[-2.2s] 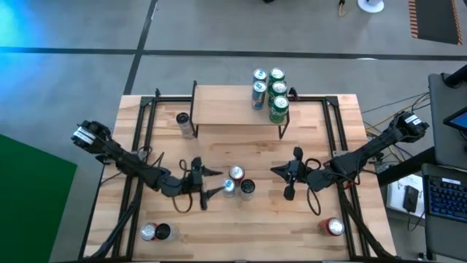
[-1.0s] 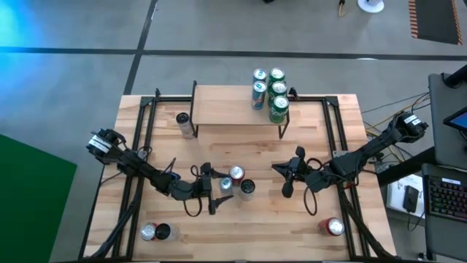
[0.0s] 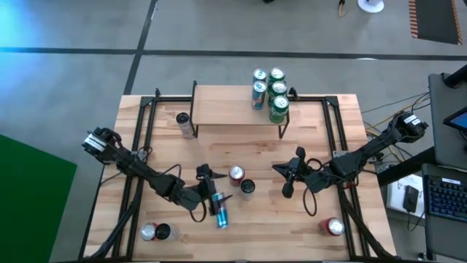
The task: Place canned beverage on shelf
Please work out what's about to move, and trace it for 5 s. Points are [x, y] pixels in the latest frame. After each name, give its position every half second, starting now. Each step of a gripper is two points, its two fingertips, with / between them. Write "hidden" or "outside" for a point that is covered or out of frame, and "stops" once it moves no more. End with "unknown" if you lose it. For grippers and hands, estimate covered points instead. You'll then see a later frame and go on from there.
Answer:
slim blue and silver can: [220, 210] [213, 213] [209, 214] [208, 214] [208, 214] [208, 214] [208, 214] [201, 219] [194, 222] [193, 223] hidden
robot's left gripper: [228, 176]/[233, 195] [228, 176]/[233, 194] [227, 174]/[233, 191] [206, 165]/[212, 179] [209, 168]/[215, 183] [213, 177]/[217, 190] [201, 188]/[211, 198] [201, 201]/[215, 213] [194, 189]/[207, 202] [187, 203]/[202, 213] [193, 212]/[209, 219]

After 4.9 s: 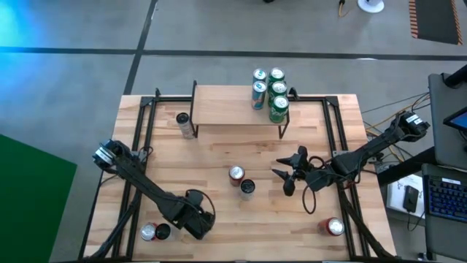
slim blue and silver can: hidden [199, 218] [198, 206] [210, 190] [219, 186] [224, 191] [225, 195] stops
robot's left gripper: [190, 212]/[206, 219] [198, 204]/[212, 214] [204, 191]/[211, 200] [211, 172]/[218, 182] [226, 176]/[227, 190] [232, 179]/[226, 193] [233, 189]/[225, 203] [232, 192]/[223, 206] [231, 191]/[223, 205] [232, 190]/[224, 203] [233, 189]/[225, 202]
robot's right gripper: [272, 169]/[276, 161] [273, 170]/[277, 162] [275, 177]/[278, 168] [274, 179]/[277, 170] [261, 196]/[261, 184] [244, 192]/[240, 173] [233, 204]/[221, 184] [232, 207]/[218, 191] [230, 204]/[219, 191] [233, 199]/[219, 184] [234, 202]/[219, 189]

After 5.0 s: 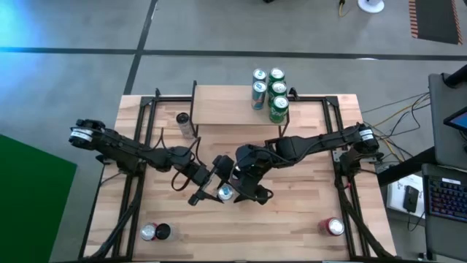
slim blue and silver can: [225, 194] [228, 195] [229, 194] [231, 190] [236, 176] [244, 149] [253, 122] [258, 106] stops
robot's left gripper: [233, 189]/[225, 202] [235, 191]/[226, 203] [235, 189]/[227, 202] [235, 190]/[226, 203] [242, 164]/[239, 182] [236, 142]/[240, 159] stops
robot's right gripper: [234, 202]/[219, 189] [231, 199]/[220, 191] [230, 200]/[215, 188] [230, 195]/[221, 187] [234, 180]/[227, 168] [245, 130]/[246, 116] [254, 108]/[257, 97] [254, 113]/[255, 102] [254, 110]/[256, 99] [256, 109]/[259, 96] [256, 108]/[260, 93]

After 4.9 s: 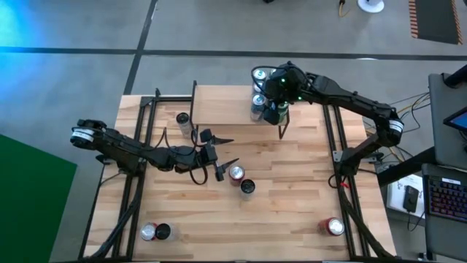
robot's left gripper: [234, 141]/[239, 157] [234, 141]/[239, 157] [233, 141]/[239, 158] [231, 139]/[237, 155] [236, 133]/[241, 146] [250, 118]/[251, 121] [251, 116]/[251, 118] [252, 117]/[253, 119] [253, 118]/[254, 119] [253, 117]/[254, 119] [248, 111]/[249, 112]
robot's right gripper: [256, 109]/[260, 94] [259, 102]/[263, 89] [268, 107]/[272, 96] [270, 125]/[274, 115] [274, 135]/[278, 128] [277, 155]/[277, 155] [282, 161]/[282, 161] stops

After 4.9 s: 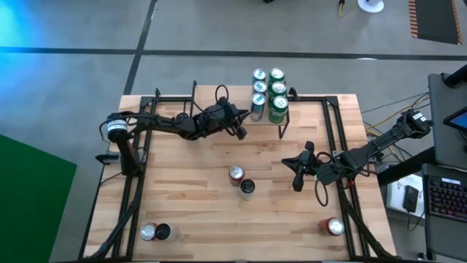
silver can with black lid: [247, 190] [247, 190] [247, 190] [247, 190] [249, 190] [251, 189] [254, 188] [249, 177] [245, 165] [241, 148] [236, 112]
robot's left gripper: [249, 111]/[249, 113] [250, 113]/[251, 115] [242, 120]/[243, 122] [229, 146]/[230, 148] [228, 163]/[230, 176] [250, 171]/[250, 192] [255, 176]/[255, 196] [261, 178]/[262, 195] [257, 174]/[258, 187] [246, 134]/[248, 148] [238, 93]/[242, 105]
robot's right gripper: [281, 161]/[281, 161] [281, 161]/[281, 161] [281, 161]/[281, 161] [281, 163]/[281, 163] [276, 169]/[277, 166] [274, 169]/[280, 156] [274, 169]/[280, 155] [274, 169]/[281, 155] [274, 168]/[281, 155] [274, 167]/[281, 154] [276, 165]/[284, 152]

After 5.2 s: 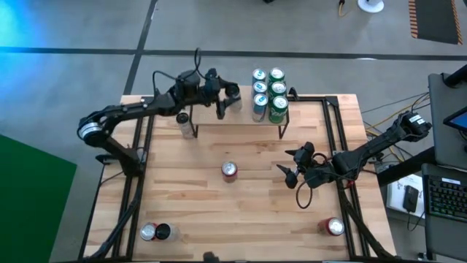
silver can with black lid: [234, 98] [238, 92] [241, 86] [243, 82] stops
robot's left gripper: [237, 85]/[240, 97] [250, 76]/[252, 87] [245, 68]/[248, 78] [246, 67]/[249, 79] [235, 63]/[240, 76] [214, 85]/[220, 99] [193, 109]/[200, 123] [180, 116]/[189, 127] [174, 116]/[184, 126] [179, 115]/[188, 126] [182, 118]/[189, 127]

